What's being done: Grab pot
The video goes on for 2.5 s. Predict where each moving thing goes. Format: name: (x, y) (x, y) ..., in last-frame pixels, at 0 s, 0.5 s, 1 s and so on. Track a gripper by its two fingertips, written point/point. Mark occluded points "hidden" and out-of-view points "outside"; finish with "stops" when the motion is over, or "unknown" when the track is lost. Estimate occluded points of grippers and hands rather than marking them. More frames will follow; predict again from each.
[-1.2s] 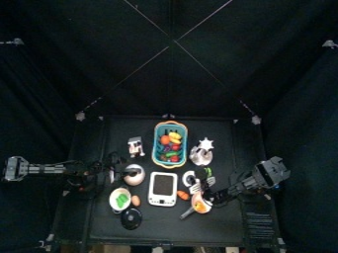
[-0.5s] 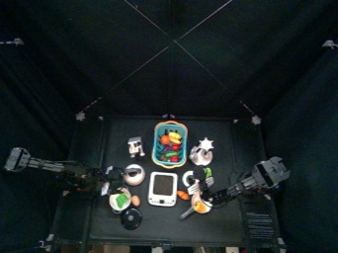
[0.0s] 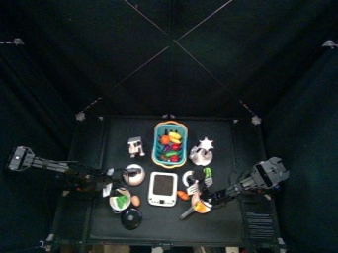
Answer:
brown egg: (136, 201) (136, 201) (137, 201) (138, 201) (141, 202) (143, 202)
left gripper: (121, 195)/(125, 179) (121, 194)/(125, 179) (121, 193)/(125, 179) (121, 192)/(124, 181) (121, 192)/(123, 187) (120, 192)/(122, 189)

